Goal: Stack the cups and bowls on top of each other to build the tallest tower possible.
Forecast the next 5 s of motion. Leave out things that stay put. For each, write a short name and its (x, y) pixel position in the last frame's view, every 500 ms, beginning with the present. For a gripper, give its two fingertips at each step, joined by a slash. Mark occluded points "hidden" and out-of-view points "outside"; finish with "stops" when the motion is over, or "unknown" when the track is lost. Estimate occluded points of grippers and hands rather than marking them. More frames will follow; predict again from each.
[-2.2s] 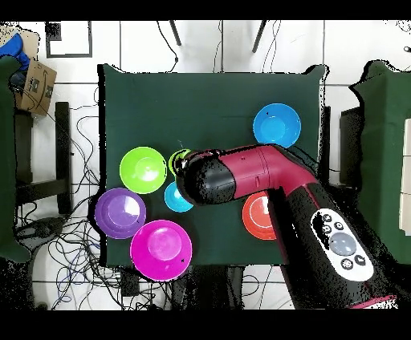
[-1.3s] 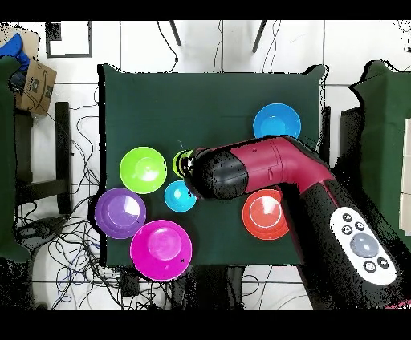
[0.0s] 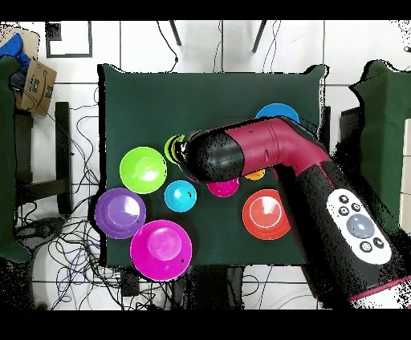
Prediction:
lime green cup: (180, 150) (189, 142) (212, 121) (236, 100) (241, 102) stops
gripper: (195, 143)/(195, 143) (194, 142)/(197, 141) (190, 144)/(205, 139) (192, 144)/(207, 139) (193, 145)/(208, 140) (196, 145)/(211, 141) (200, 148)/(214, 143) (204, 157)/(218, 152) (217, 179)/(231, 175) (220, 192)/(235, 188) (217, 194)/(231, 190)

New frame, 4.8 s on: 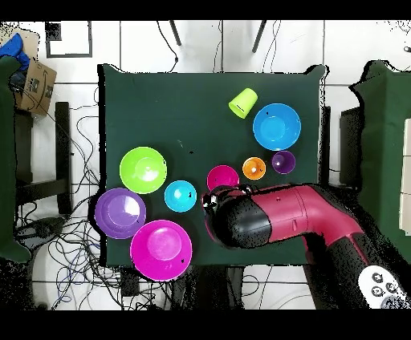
gripper: (218, 193)/(232, 189) (219, 198)/(234, 194) (216, 205)/(231, 202) (211, 214)/(225, 214) (211, 227)/(225, 228) (212, 241)/(226, 241) (212, 250)/(226, 251) (205, 250)/(219, 250) (197, 247)/(210, 245) (194, 252)/(207, 250) (194, 261)/(207, 259)

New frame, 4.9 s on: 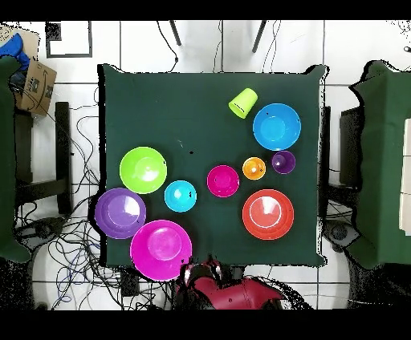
gripper: (194, 255)/(207, 254) (195, 263)/(208, 263) (200, 263)/(212, 266) (198, 270)/(210, 275) (194, 272)/(206, 278) (193, 270)/(205, 276) (190, 264)/(201, 270) (182, 261)/(194, 266) (177, 257)/(189, 262) (176, 253)/(188, 258) (176, 248)/(188, 253)

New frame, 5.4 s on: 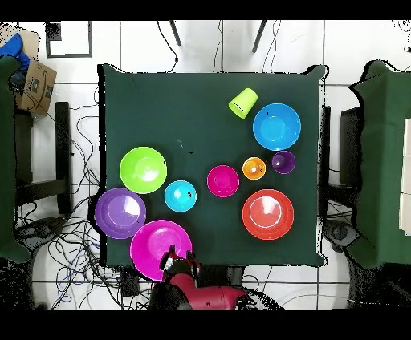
gripper: (175, 245)/(187, 250) (173, 245)/(184, 249) (172, 247)/(183, 251) (176, 241)/(188, 245) (180, 237)/(191, 241) (179, 237)/(191, 241) (179, 235)/(190, 238) (182, 233)/(194, 235) (183, 232)/(195, 233) (180, 236)/(192, 236) (175, 238)/(187, 236)

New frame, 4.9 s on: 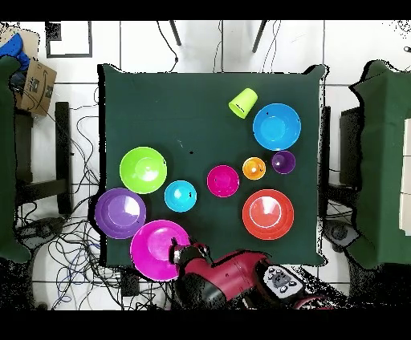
gripper: (175, 238)/(188, 237) (176, 235)/(188, 233) (182, 228)/(194, 226) (181, 226)/(193, 224) (178, 227)/(190, 224) (178, 226)/(190, 223) (181, 225)/(191, 222) (189, 219)/(189, 219) (185, 216)/(185, 216) stops

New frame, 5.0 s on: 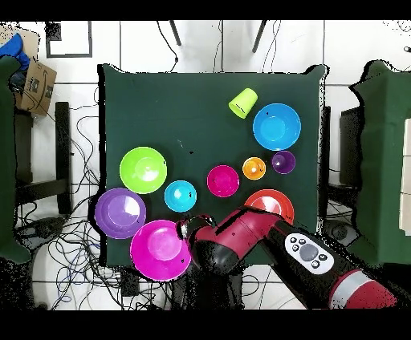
large magenta bowl: (161, 250) (161, 250) (161, 250) (161, 250) (161, 250) (161, 250) (160, 251) (154, 254) (148, 258) (149, 259) (153, 257)
gripper: (186, 215)/(186, 215) (183, 212)/(187, 211) (179, 211)/(191, 208) (182, 215)/(193, 212) (182, 223)/(194, 220) (179, 230)/(190, 226) (175, 239)/(186, 235) (175, 244)/(177, 244) (175, 249)/(175, 249) (176, 251)/(176, 251) (180, 250)/(180, 250)

